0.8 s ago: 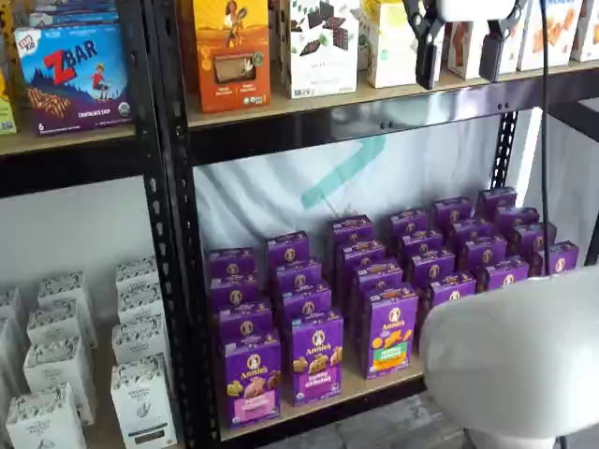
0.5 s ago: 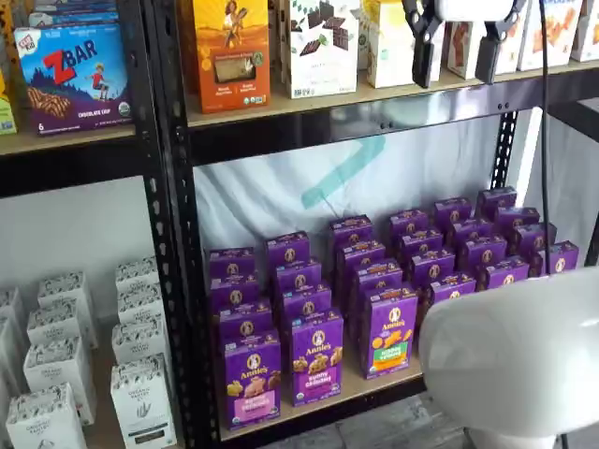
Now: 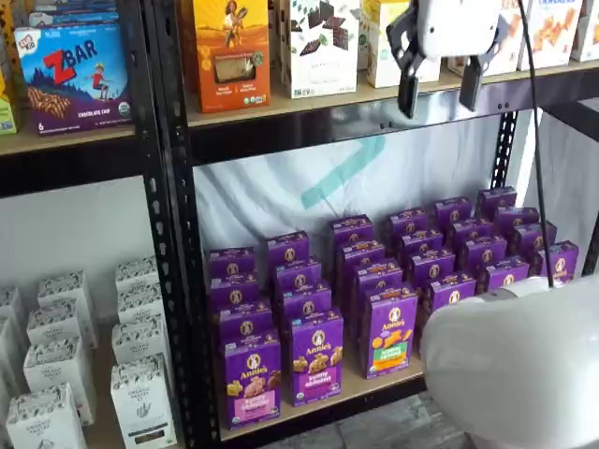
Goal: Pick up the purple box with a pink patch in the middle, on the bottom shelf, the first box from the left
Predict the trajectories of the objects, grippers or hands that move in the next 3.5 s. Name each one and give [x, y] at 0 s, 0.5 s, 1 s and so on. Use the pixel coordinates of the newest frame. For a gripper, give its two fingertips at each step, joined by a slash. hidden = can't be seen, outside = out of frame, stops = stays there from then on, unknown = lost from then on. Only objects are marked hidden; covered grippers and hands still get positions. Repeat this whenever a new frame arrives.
white gripper with black fingers: [408, 116]/[469, 109] [388, 171]/[445, 166] [368, 226]/[422, 222] [349, 277]/[401, 273] [335, 313]/[387, 307] [322, 350]/[372, 340] [305, 378]/[354, 365] [284, 393]/[329, 379]

